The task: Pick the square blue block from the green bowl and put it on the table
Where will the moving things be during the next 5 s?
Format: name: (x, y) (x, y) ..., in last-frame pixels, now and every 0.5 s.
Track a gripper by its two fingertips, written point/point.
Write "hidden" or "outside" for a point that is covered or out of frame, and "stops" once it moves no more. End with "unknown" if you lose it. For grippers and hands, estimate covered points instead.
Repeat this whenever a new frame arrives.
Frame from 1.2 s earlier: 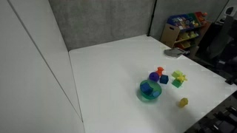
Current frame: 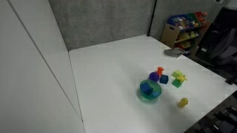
blue cube block: (146, 88) (146, 88) (146, 88) (146, 88) (146, 88) (147, 89) (147, 89) (147, 88) (146, 88) (144, 87) (144, 78)
small light blue block: (156, 94) (156, 94) (156, 94) (156, 94) (156, 94) (156, 94) (156, 94) (156, 94) (155, 94) (153, 93) (151, 93)
gripper: (212, 50)/(203, 56) (189, 56)/(180, 61) (173, 66)/(165, 71) (163, 72)/(154, 78) (157, 77)/(148, 83) (155, 81)/(146, 86) (154, 84)/(144, 88) (152, 83)/(142, 86) (148, 85)/(144, 86) (145, 83)/(144, 84) (144, 76)/(144, 76)

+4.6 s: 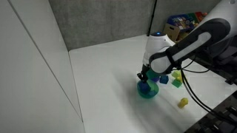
blue cube block: (144, 86) (143, 76) (145, 71) (146, 68) (148, 71) (146, 76) (144, 77) stops
gripper: (145, 82)/(144, 83) (145, 73)/(144, 74) (145, 63)/(145, 63) (147, 60)/(147, 60) (149, 68)/(148, 68) (150, 72)/(147, 72) (153, 67)/(144, 68) (157, 61)/(146, 62) (163, 54)/(152, 56) (173, 54)/(160, 56) (185, 49)/(171, 51)

